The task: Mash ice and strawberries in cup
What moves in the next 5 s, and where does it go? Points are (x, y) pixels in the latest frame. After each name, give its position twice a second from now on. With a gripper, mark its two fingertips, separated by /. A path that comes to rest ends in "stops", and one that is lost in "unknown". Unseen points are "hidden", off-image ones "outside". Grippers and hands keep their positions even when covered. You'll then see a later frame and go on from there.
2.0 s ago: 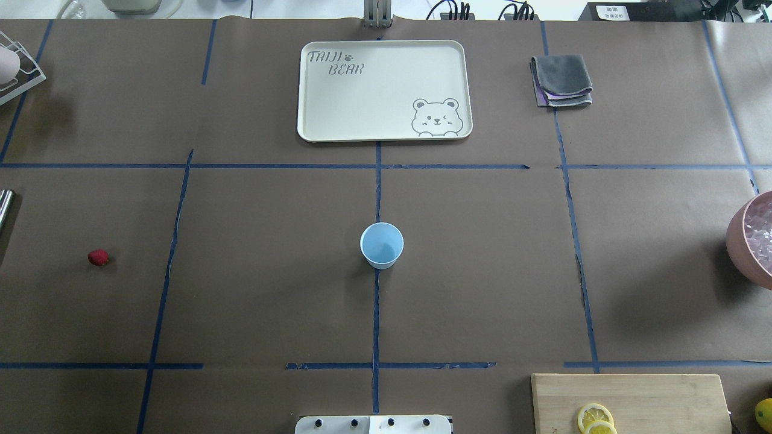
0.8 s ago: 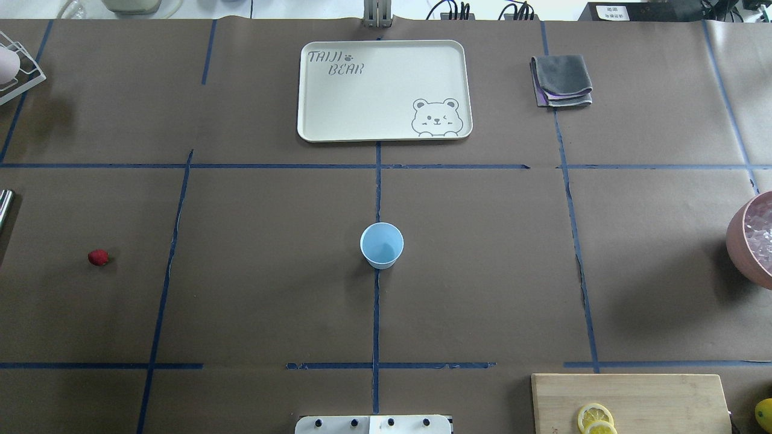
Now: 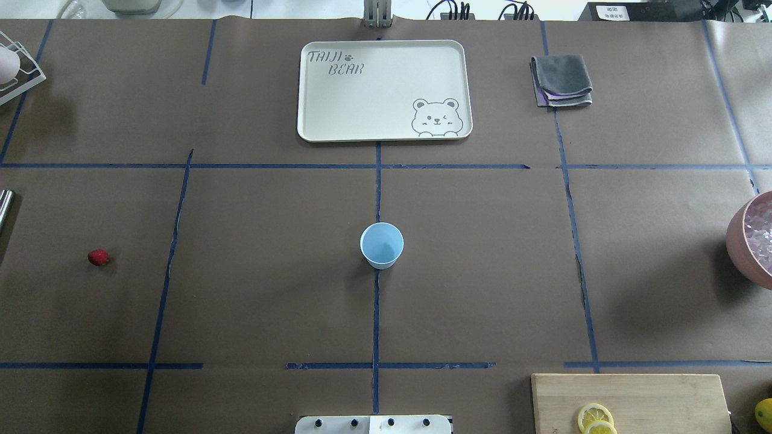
clear ice cube: hidden hidden hidden hidden hidden hidden hidden hidden hidden (709, 217) (565, 225)
robot's right gripper: outside outside outside (768, 234)/outside (764, 247)/outside (763, 252)/outside (767, 253)/outside outside (763, 237)/outside (702, 199)/(715, 206) (548, 196)/(560, 204)

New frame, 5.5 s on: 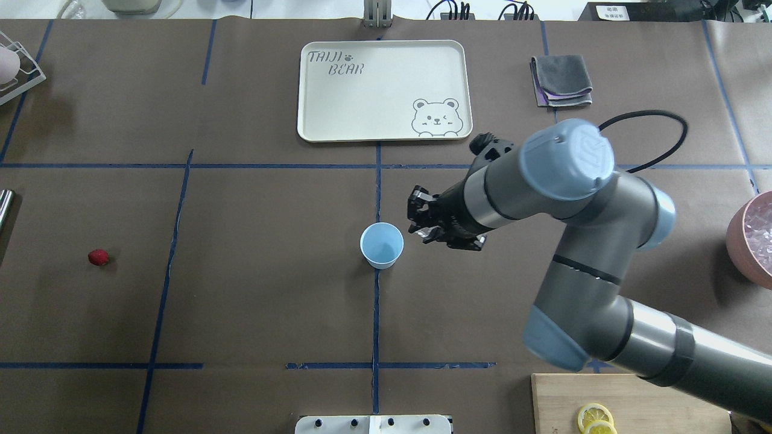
clear ice cube: (423, 233) (406, 241) (388, 250) (378, 254) stops
robot's right gripper: (406, 231)/(418, 240) (369, 245)/(381, 253) (370, 242)/(385, 252) (389, 217)/(420, 239) (538, 198)/(573, 216) (699, 199)/(747, 207) outside outside outside (767, 228)/outside (770, 229)/outside

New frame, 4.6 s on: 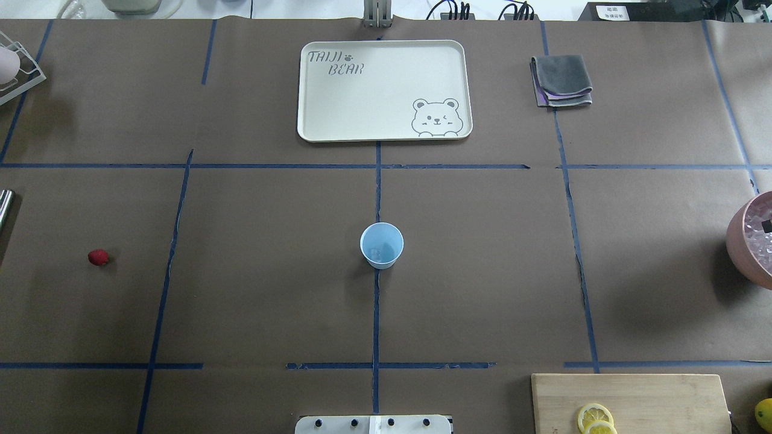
clear ice cube: hidden hidden (766, 232) (680, 194) (531, 197) (435, 217) (401, 231) (391, 242) stops
robot's right gripper: (765, 229)/outside (771, 229)/outside (764, 213)/outside (677, 185)/(690, 188) (518, 185)/(531, 193) (398, 217)/(411, 225) (375, 232)/(388, 239) (371, 228)/(399, 244) (432, 203)/(471, 225) (608, 193)/(653, 209) (758, 212)/outside

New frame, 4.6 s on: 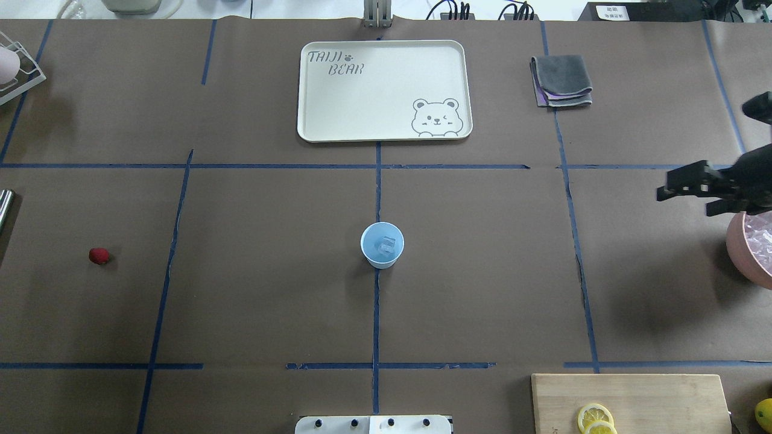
clear ice cube: hidden hidden hidden hidden hidden hidden hidden hidden hidden (545, 211) (453, 229)
robot's right gripper: (661, 196)/(707, 210) outside outside outside outside outside outside outside (719, 199)/(732, 202) (525, 210)/(538, 215) (392, 230)/(405, 236)

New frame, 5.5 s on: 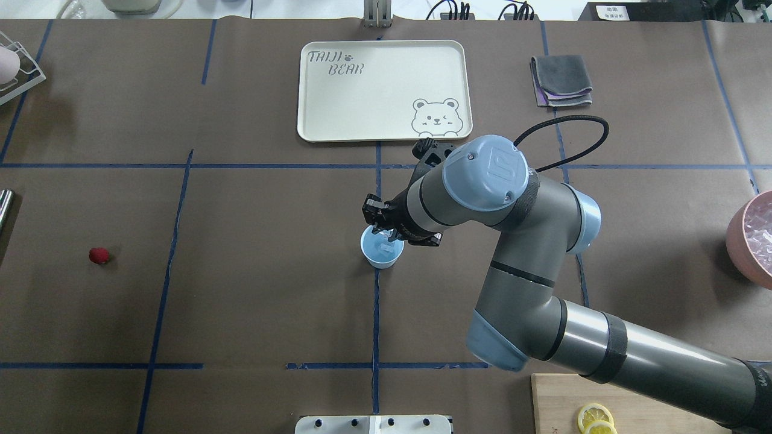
red strawberry: (100, 256) (100, 256) (100, 256) (100, 256) (100, 256) (100, 256) (100, 256) (100, 256) (108, 252) (156, 245) (312, 226)
robot's left gripper: outside outside outside (49, 227)/(92, 226) (83, 254)/(126, 251) (81, 260)/(124, 257) (82, 261)/(121, 258) (83, 257)/(120, 255) (102, 254)/(117, 254) (180, 228)/(193, 225) (311, 224)/(325, 218)
robot's right gripper: (376, 232)/(389, 238) (368, 227)/(400, 242) (437, 181)/(481, 204) (517, 162)/(561, 180) (522, 160)/(567, 178) (522, 160)/(567, 177) (524, 159)/(568, 177) (526, 159)/(570, 177) (527, 159)/(572, 176) (547, 146)/(592, 165) (579, 138)/(624, 154)

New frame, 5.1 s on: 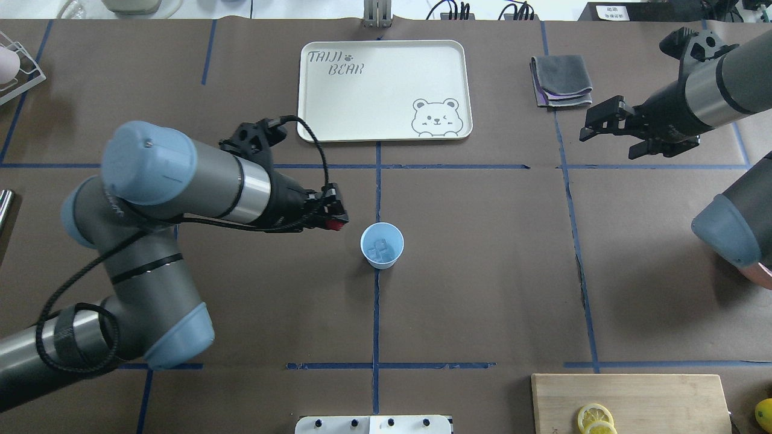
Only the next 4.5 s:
red strawberry: (334, 223) (371, 230) (381, 239) stops
robot's left gripper: (325, 224)/(340, 219) (364, 232)/(378, 227) (365, 237)/(384, 231) (345, 237)/(384, 225) (228, 210)/(266, 208) (61, 193)/(99, 203) outside outside outside/(18, 211) outside/(22, 220)
robot's right gripper: (582, 138)/(627, 154) (588, 137)/(634, 152) (591, 140)/(637, 155) (594, 140)/(639, 155) (606, 137)/(651, 152) (634, 128)/(680, 141) (665, 121)/(711, 132) (672, 122)/(718, 132) stops

